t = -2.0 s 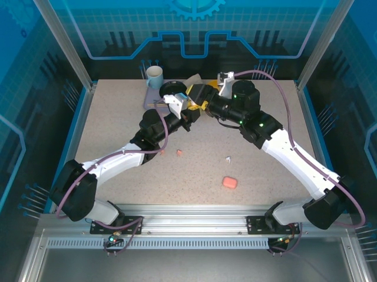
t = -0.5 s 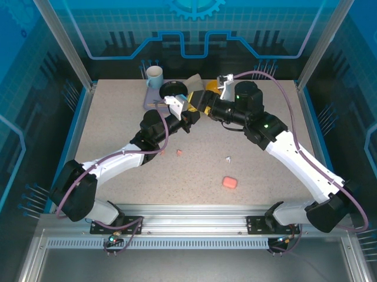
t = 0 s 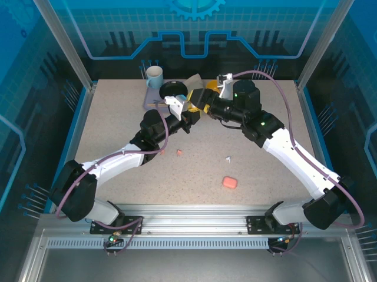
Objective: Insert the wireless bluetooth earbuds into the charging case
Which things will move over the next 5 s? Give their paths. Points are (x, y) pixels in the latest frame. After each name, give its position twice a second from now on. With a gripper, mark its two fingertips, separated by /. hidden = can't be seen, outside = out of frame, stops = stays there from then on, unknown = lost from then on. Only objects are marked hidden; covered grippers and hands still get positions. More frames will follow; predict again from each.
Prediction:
white charging case: (191, 99) (192, 100) (194, 113) (197, 125) (197, 141) (196, 152) hidden hidden (167, 123) (166, 122) (166, 120)
white earbud: hidden (193, 103) (196, 115) (200, 127) (200, 143) (199, 155) hidden hidden (201, 157) (201, 159) (201, 162)
robot's left gripper: (198, 104)/(201, 107) (198, 104)/(201, 106) (198, 103)/(201, 106) (197, 117)/(200, 120) (195, 151)/(197, 154) (194, 159)/(196, 162) (192, 160)/(195, 163) (180, 151)/(183, 153) (166, 129)/(170, 130) (163, 125)/(167, 127) (163, 124)/(167, 125)
robot's right gripper: (189, 96)/(197, 102) (195, 96)/(204, 100) (195, 94)/(204, 98) (212, 115)/(223, 118) (210, 144)/(221, 148) (199, 153)/(208, 156) (198, 156)/(206, 159) (202, 158)/(212, 161) (187, 145)/(197, 148) (191, 151)/(201, 152) (189, 159)/(199, 160)

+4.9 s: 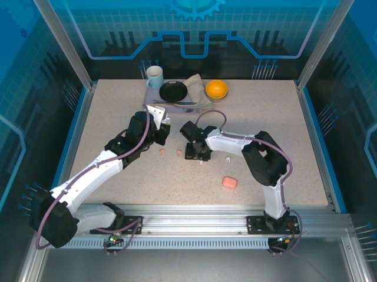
white earbud: (201, 161) hidden hidden hidden hidden hidden hidden (206, 159) (208, 162) (210, 163) hidden
robot's right gripper: (190, 157)/(200, 158) (186, 156)/(199, 157) (183, 170)/(196, 170) (191, 164)/(203, 165) (192, 162)/(205, 163) (200, 152)/(212, 154) (202, 154)/(213, 155) (202, 156)/(210, 156) (200, 160)/(208, 159) (205, 164)/(213, 163) (208, 165)/(215, 165)

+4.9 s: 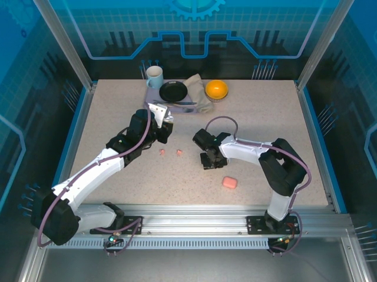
white earbud: hidden (210, 161) (212, 160) (212, 160) (212, 160) (212, 160) (212, 160) (212, 160) (218, 157) (226, 156) (225, 157)
robot's right gripper: (208, 166)/(215, 165) (205, 161)/(216, 159) (205, 158)/(214, 156) (208, 159)/(217, 156) (210, 158)/(218, 155) (219, 147)/(228, 145) (204, 156)/(214, 151) (208, 157)/(218, 153) (216, 157)/(226, 153) (229, 146)/(239, 144) (221, 154)/(231, 156)

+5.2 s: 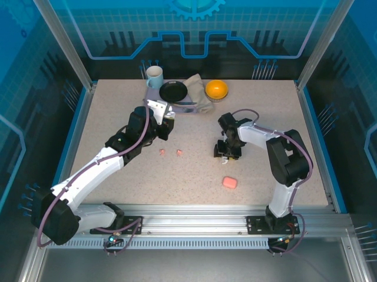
white earbud: (224, 158) (221, 156) (220, 156) (220, 156) (221, 157) hidden (221, 160) (220, 160) (219, 160) (218, 160) (216, 156)
robot's right gripper: (218, 157)/(228, 159) (213, 153)/(223, 154) (213, 155)/(223, 153) (213, 155)/(221, 152) (213, 157)/(220, 154) (214, 161)/(220, 157) (216, 161)/(221, 159) (215, 161)/(221, 159) (214, 161)/(220, 158) (215, 160)/(218, 158) (212, 156)/(216, 155)

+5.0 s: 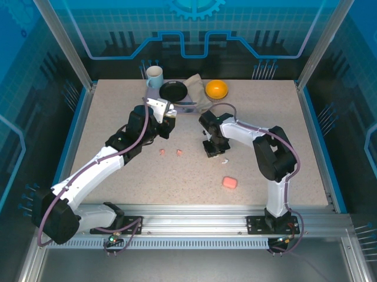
white earbud: (216, 156) (217, 157) (217, 158) (217, 158) (217, 158) (218, 158) (218, 158) (218, 159) (218, 158) (216, 155) (216, 136)
robot's right gripper: (212, 156)/(216, 155) (215, 155)/(219, 156) (213, 155)/(220, 158) (203, 149)/(214, 147) (208, 156)/(218, 152) (211, 159)/(220, 156) (212, 159)/(220, 156) (213, 159)/(220, 156) (214, 158)/(218, 156) (213, 153)/(217, 152) (213, 124)/(218, 125)

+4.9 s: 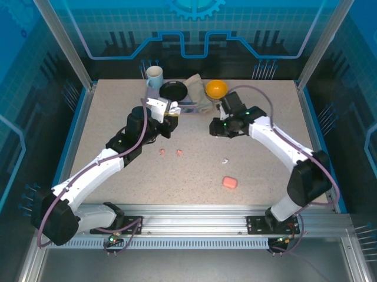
white charging case: (174, 109) (182, 105) (189, 100) (196, 96) (200, 94) (200, 94) (199, 93) (198, 92) (198, 93) stops
robot's left gripper: (173, 114)/(176, 116) (182, 110)/(186, 112) (199, 104)/(202, 107) (202, 100)/(206, 103) (202, 99)/(205, 102) (202, 98)/(205, 101) (200, 98)/(204, 101) (199, 97)/(203, 100) (199, 98)/(203, 100) stops
robot's right gripper: (212, 132)/(217, 132) (214, 93)/(219, 95) (207, 84)/(210, 86) (202, 89)/(204, 91) (202, 92)/(205, 93) (201, 92)/(204, 93) (199, 91)/(202, 92) (199, 90)/(201, 92) (198, 91)/(201, 92) (199, 96)/(202, 97) (198, 96)/(203, 98)

